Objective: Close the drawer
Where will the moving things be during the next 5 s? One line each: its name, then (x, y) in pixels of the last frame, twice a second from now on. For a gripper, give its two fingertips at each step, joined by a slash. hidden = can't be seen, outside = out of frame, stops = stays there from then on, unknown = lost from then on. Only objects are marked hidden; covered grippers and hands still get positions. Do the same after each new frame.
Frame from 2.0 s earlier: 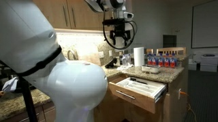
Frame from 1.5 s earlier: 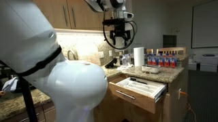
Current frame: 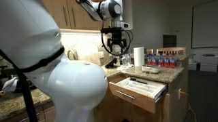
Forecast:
gripper: (122, 54)/(112, 53) (122, 69)/(113, 67) (122, 68)/(113, 66) (122, 68)/(113, 66) (119, 70)/(109, 70) (116, 75)/(104, 77) (116, 76)/(103, 78) (118, 72)/(105, 76) (126, 66)/(114, 71) (126, 70)/(115, 74) (126, 71)/(116, 75)

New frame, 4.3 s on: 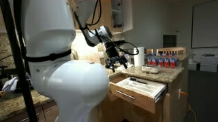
gripper: (127, 68)/(115, 72) (126, 71)/(116, 75) (125, 73)/(116, 77) (120, 76)/(112, 81) (119, 75)/(111, 81) (118, 76)/(111, 81) (119, 81)/(111, 86) (122, 87)/(114, 92) (125, 91)/(118, 95) (127, 94)/(120, 97) (128, 92)/(122, 96)

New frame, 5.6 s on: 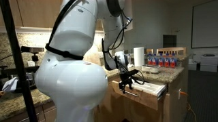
wooden drawer with cutlery tray: (140, 90) (141, 90) (142, 89) (142, 89) (143, 88) (145, 87) (146, 87) (146, 86) (147, 86) stops
gripper: (131, 89)/(125, 93) (133, 89)/(127, 93) (135, 89)/(129, 93) (137, 88)/(131, 93) (138, 87)/(132, 92) (139, 86)/(134, 91) (140, 84)/(135, 90) (140, 84)/(136, 90) (140, 84)/(137, 90) (141, 82)/(138, 90) (141, 81)/(138, 89)

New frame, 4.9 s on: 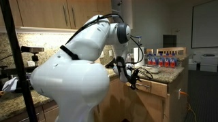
gripper: (141, 82)/(138, 89) (141, 81)/(139, 89) (142, 81)/(140, 89) (144, 82)/(143, 89) (146, 83)/(145, 91) (146, 83)/(145, 91) (142, 83)/(141, 90) (140, 86)/(138, 93) (141, 87)/(139, 93) (141, 87)/(141, 89) (141, 85)/(141, 85)

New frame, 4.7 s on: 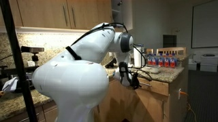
gripper: (141, 87)/(141, 87) (141, 84)/(141, 84) (142, 83)/(142, 83) (141, 84)/(141, 84) (138, 84)/(138, 85) (127, 90)/(125, 92) (120, 84)/(112, 86) (118, 74)/(110, 75) (117, 71)/(108, 70) (111, 72)/(103, 71) (110, 73)/(102, 71)

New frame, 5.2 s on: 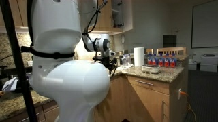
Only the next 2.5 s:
gripper: (110, 74)/(102, 72) (113, 73)/(106, 72) (120, 68)/(111, 68) (126, 61)/(117, 61) (129, 59)/(119, 58) (129, 59)/(120, 59)

